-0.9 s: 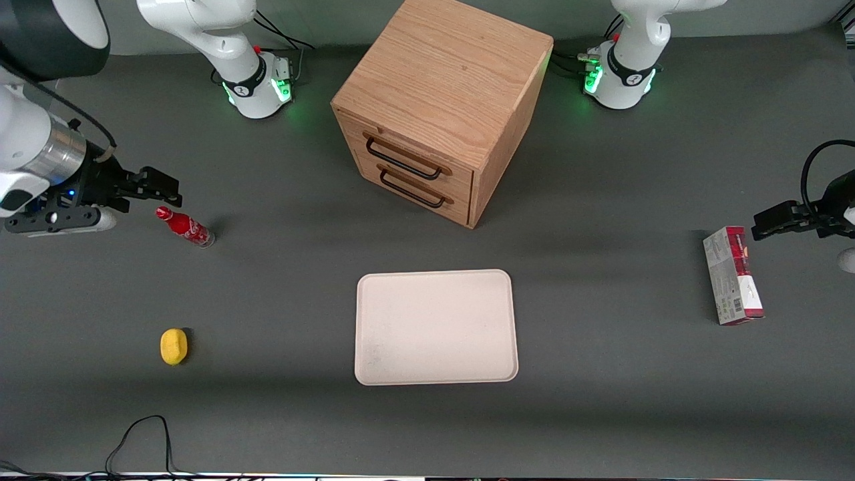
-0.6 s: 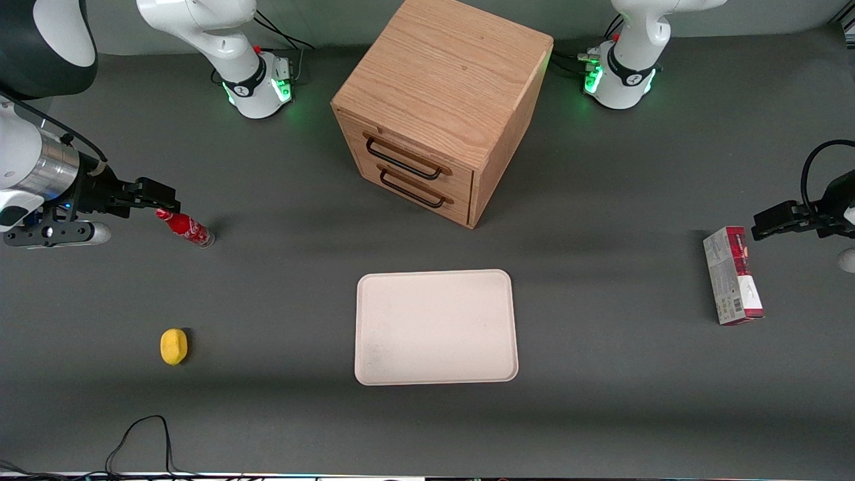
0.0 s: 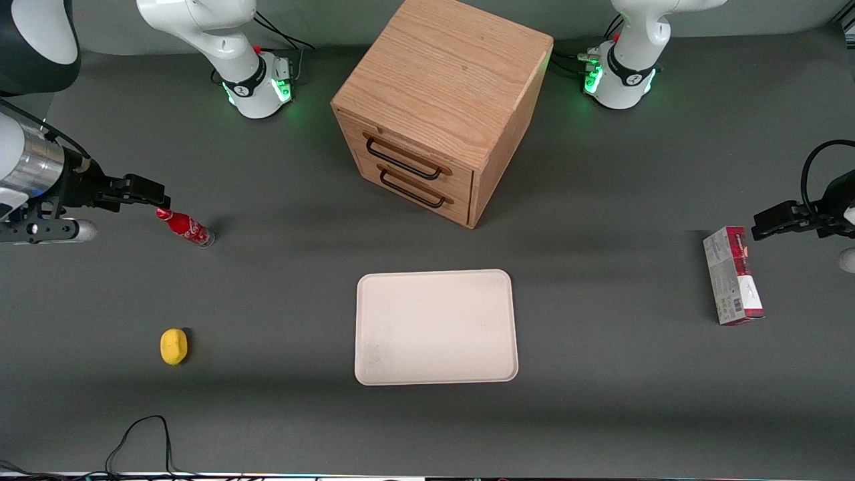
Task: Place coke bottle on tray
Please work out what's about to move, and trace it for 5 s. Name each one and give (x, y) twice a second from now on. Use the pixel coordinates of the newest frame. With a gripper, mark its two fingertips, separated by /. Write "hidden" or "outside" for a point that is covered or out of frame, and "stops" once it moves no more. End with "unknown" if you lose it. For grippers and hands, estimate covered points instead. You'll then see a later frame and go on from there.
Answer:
gripper: (122, 207)/(168, 204) (116, 200)/(163, 198) (91, 177)/(142, 175) (52, 136)/(101, 132) (89, 171)/(132, 167) (126, 195)/(163, 191) (131, 207)/(167, 202) (142, 212)/(178, 208) (146, 214)/(181, 209) (160, 215)/(176, 212) (161, 215)/(173, 214)

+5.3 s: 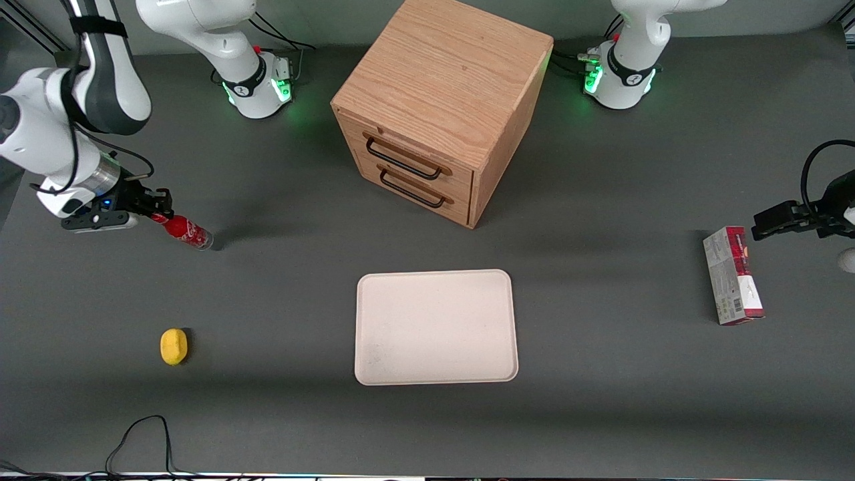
red coke bottle: (184, 230) (158, 231) (191, 251) (289, 296) (351, 328) (358, 339) (363, 350) stops
gripper: (158, 217)/(170, 216) (123, 219)/(138, 218) (150, 241)/(167, 242) (283, 292)/(297, 296) (339, 324)/(351, 329) (345, 333)/(356, 339) (341, 334)/(362, 344) (308, 319)/(346, 333) (199, 269)/(243, 274) (130, 192)/(174, 191) (130, 186)/(176, 184)

